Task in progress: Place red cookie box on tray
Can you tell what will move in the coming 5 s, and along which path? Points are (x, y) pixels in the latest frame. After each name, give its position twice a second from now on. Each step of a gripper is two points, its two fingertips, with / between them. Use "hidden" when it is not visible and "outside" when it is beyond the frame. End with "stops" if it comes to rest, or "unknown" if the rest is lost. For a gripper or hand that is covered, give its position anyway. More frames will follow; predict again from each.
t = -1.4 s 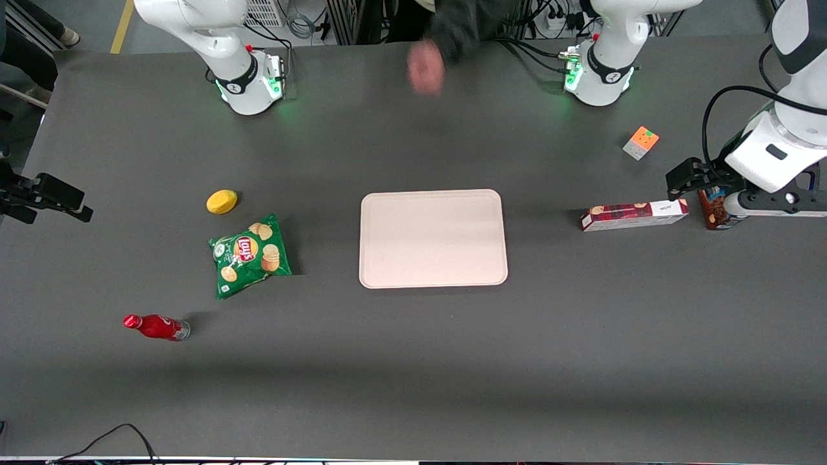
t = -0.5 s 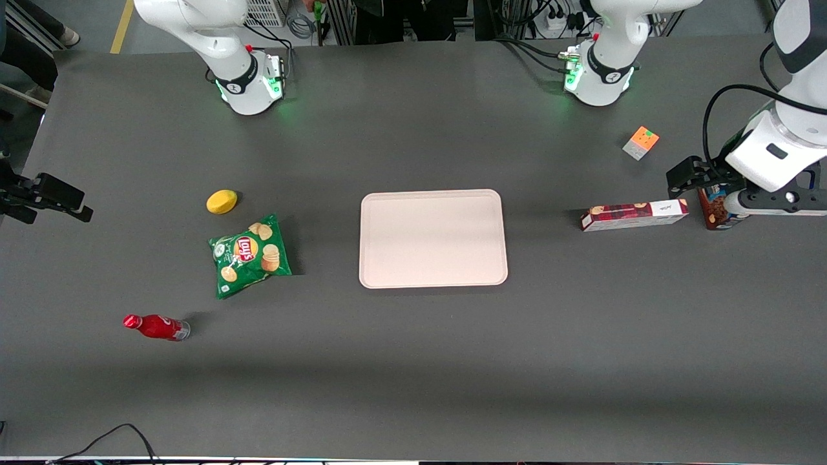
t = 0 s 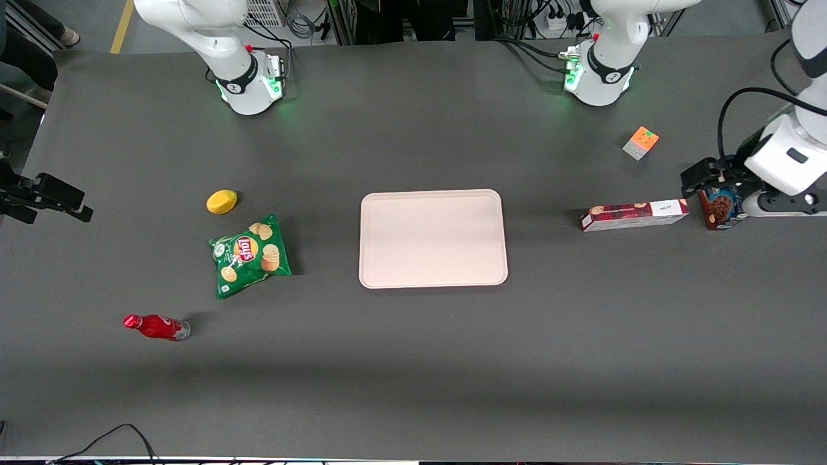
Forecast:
red cookie box: (634, 214) (634, 214) (634, 214) (634, 214) (634, 214) (634, 214) (634, 214) (634, 214) (635, 215) (637, 220) (649, 237)
gripper: (684, 194)/(737, 193) (705, 181)/(755, 187) (690, 174)/(730, 198) (700, 186)/(722, 224) (680, 184)/(698, 218) (657, 188)/(673, 219) (640, 199)/(654, 228) (633, 196)/(645, 225) (628, 199)/(638, 225) (630, 217)/(633, 226) (642, 235)/(645, 243)

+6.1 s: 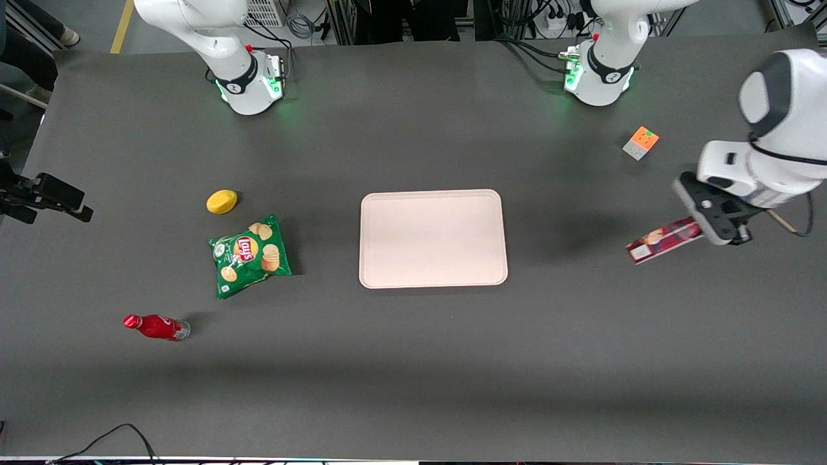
red cookie box: (677, 235) (595, 225) (535, 210) (499, 209) (494, 223) (489, 238) (484, 238) stops
gripper: (685, 224)/(692, 234) (588, 208)/(599, 214) (529, 193)/(540, 195) (493, 211)/(503, 211) (486, 228)/(496, 227) (481, 240)/(490, 239) (476, 239)/(486, 239) (474, 238)/(487, 238) (465, 238)/(499, 236) (468, 244)/(504, 241) (491, 230)/(534, 232)

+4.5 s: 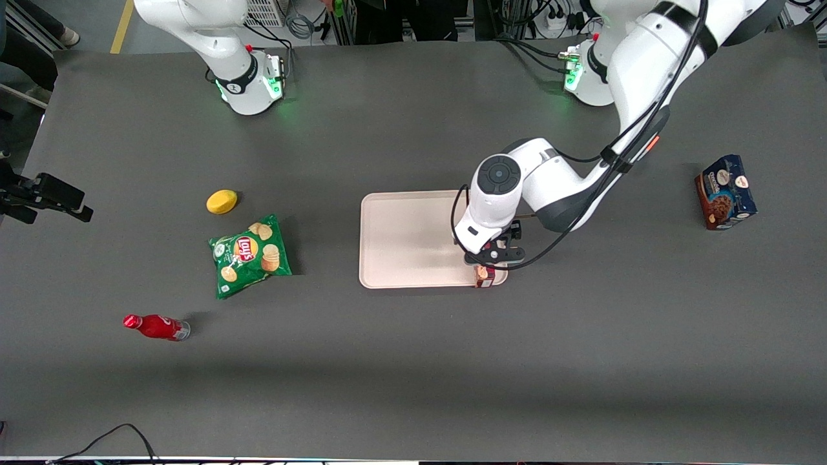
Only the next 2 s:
gripper: (468, 244)/(503, 242) (488, 231)/(531, 233) (582, 204)/(637, 210) (689, 192)/(746, 195) (684, 191)/(735, 192)

